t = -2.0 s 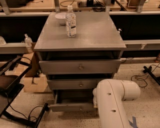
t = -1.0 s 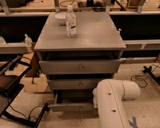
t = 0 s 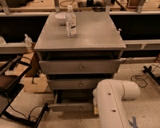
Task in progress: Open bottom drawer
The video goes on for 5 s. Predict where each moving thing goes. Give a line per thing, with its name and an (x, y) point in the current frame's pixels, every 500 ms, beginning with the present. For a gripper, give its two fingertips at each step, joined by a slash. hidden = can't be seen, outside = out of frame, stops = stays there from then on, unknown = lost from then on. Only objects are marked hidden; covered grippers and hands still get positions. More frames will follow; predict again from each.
white gripper with yellow fingers: (96, 114)/(103, 113) (97, 116)/(104, 116) (98, 116)/(104, 116) (97, 115)/(104, 115) (96, 113)/(103, 112) (96, 110)/(102, 109) (96, 109)/(102, 108) (96, 109)/(102, 108) (96, 109)/(102, 108) (96, 109)/(102, 108) (96, 111)/(103, 111)

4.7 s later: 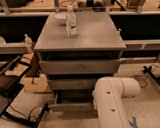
white gripper with yellow fingers: (96, 109)/(102, 109) (96, 112)/(103, 112) (96, 116)/(103, 115) (97, 115)/(104, 114) (99, 103)/(105, 102) (101, 99)/(106, 98) (101, 97)/(106, 97) (100, 96)/(104, 97) (98, 95)/(102, 96) (98, 95)/(101, 97) (97, 97)/(100, 98)

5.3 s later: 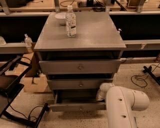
white gripper with yellow fingers: (96, 99)/(100, 100) (97, 101)/(99, 103) (97, 102)/(99, 103) (97, 102)/(99, 103) (97, 102)/(99, 103) (97, 102)/(99, 103) (97, 102)/(99, 103) (97, 102)/(99, 104) (97, 103)/(99, 105) (98, 104)/(99, 106) (98, 104)/(98, 107)

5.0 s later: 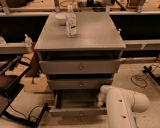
gray wooden drawer: (80, 104) (80, 104) (80, 104) (80, 104) (81, 106) (81, 107) (81, 108) stops
white gripper with yellow fingers: (98, 104)/(98, 107) (97, 103)/(98, 104) (96, 103)/(98, 104) (96, 106)/(98, 107) (95, 111)/(97, 112) (95, 112)/(97, 113) (94, 115)/(96, 116) stops

